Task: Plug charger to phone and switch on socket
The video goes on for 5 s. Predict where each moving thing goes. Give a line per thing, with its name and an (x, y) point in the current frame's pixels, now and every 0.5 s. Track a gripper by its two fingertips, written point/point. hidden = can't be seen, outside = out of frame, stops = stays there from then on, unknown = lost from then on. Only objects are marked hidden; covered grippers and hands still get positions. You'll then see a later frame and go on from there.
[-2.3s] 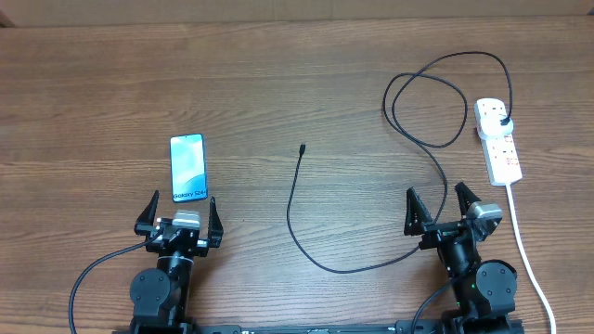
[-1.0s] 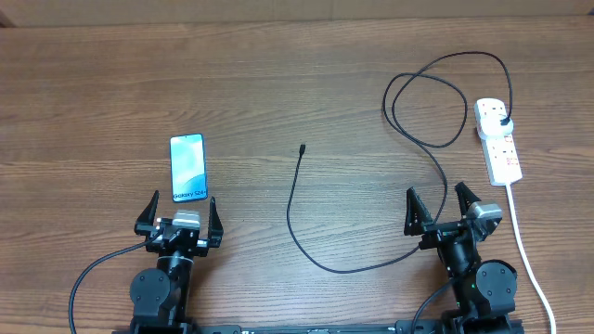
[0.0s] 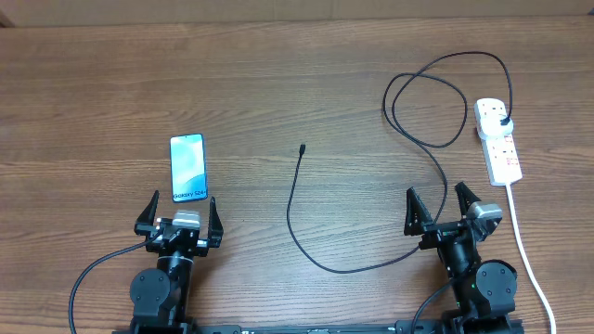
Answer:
robot's left gripper: (159, 193)/(211, 199) (159, 193)/(211, 199) (159, 193)/(211, 199) (159, 193)/(211, 199) (159, 193)/(211, 199) (160, 193)/(211, 199) (160, 193)/(211, 198) (161, 196)/(212, 200) (162, 179)/(213, 185) (170, 140)/(221, 145) (186, 130)/(233, 131)

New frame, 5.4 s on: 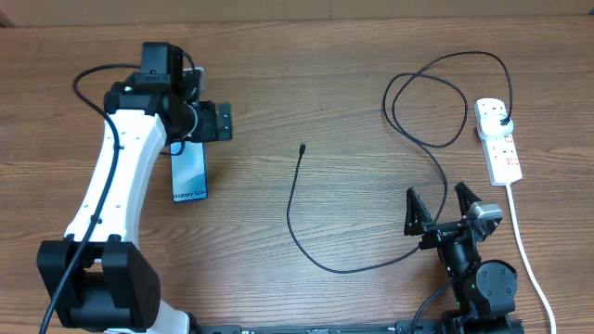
smartphone with blue screen: (188, 168) (188, 168) (188, 168) (188, 168) (188, 168) (188, 168) (187, 169) (187, 169) (194, 173) (215, 175) (221, 176)
robot's left gripper: (183, 134)/(228, 128) (153, 148)/(196, 128) (153, 148)/(196, 128) (154, 157)/(195, 143) (160, 169)/(199, 158) (168, 166)/(205, 154) (170, 171)/(207, 160) (172, 172)/(206, 162) (176, 176)/(210, 167) (204, 176)/(238, 170) (209, 177)/(244, 172)

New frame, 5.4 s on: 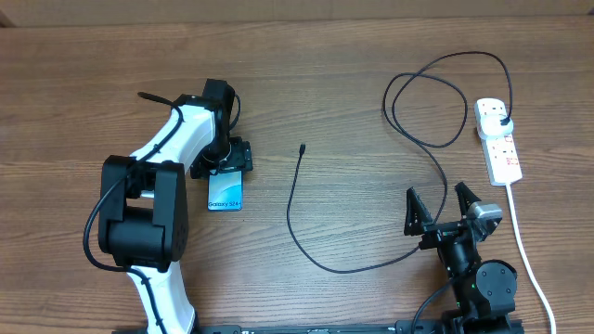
smartphone with blue screen: (226, 177) (226, 178) (228, 173) (238, 169) (239, 167) (234, 168) (232, 170) (231, 171) (229, 172) (234, 160) (259, 153)
robot's left gripper: (209, 177)/(244, 171) (211, 177)/(242, 173) (212, 170)/(243, 165) (226, 167)/(256, 158) (224, 164)/(254, 155) (216, 169)/(247, 161) (212, 171)/(248, 162) (210, 176)/(246, 166) (213, 176)/(244, 167) (219, 162)/(250, 151) (255, 156)/(280, 139)

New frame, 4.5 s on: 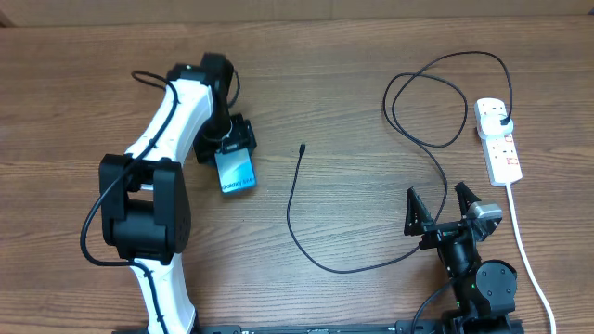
smartphone with blue screen: (234, 160) (259, 153) (276, 147) (279, 148) (276, 146) (280, 144) (285, 142) (283, 143) (277, 146) (272, 150) (272, 152)
robot's left gripper: (219, 162)/(250, 151) (255, 156)/(280, 139) (269, 154)/(292, 134) (269, 156)/(292, 135) (271, 159)/(287, 130) (276, 159)/(289, 128) (282, 157)/(294, 125) (281, 157)/(293, 126) (274, 160)/(286, 129) (263, 164)/(277, 135) (261, 168)/(275, 139)
robot's right gripper: (413, 191)/(458, 185) (413, 191)/(458, 185) (413, 191)/(458, 185) (413, 191)/(458, 185) (413, 191)/(458, 185) (414, 190)/(459, 185) (415, 190)/(460, 185) (406, 195)/(448, 188) (400, 187)/(440, 181) (391, 176)/(431, 178) (405, 165)/(447, 173)

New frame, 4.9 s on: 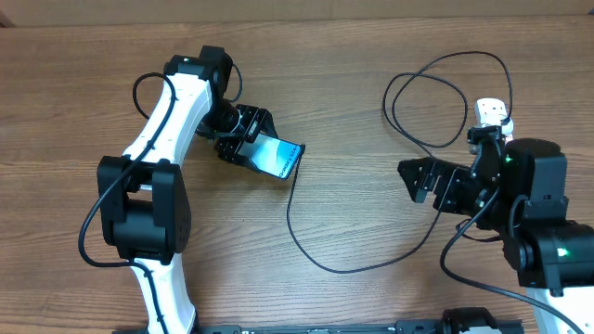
smartphone with blue screen: (269, 153) (287, 145) (301, 138) (293, 143) (278, 151) (272, 154) (270, 155) (270, 155) (270, 154) (275, 151) (303, 112)
robot's left gripper: (260, 167)/(274, 139) (285, 161)/(297, 129) (296, 153)/(306, 118) (292, 156)/(303, 123) (269, 167)/(283, 137) (268, 168)/(282, 138) (273, 170)/(287, 141) (273, 170)/(287, 141) (273, 169)/(287, 140) (273, 170)/(289, 135) (287, 132)/(303, 101)
robot's right gripper: (403, 166)/(444, 173) (406, 168)/(447, 177) (405, 171)/(443, 182) (402, 169)/(436, 179) (360, 150)/(387, 160) (303, 155)/(321, 164) (289, 158)/(300, 165) (291, 156)/(296, 160) (291, 158)/(291, 159) (295, 153)/(295, 153) (337, 119)/(337, 119)

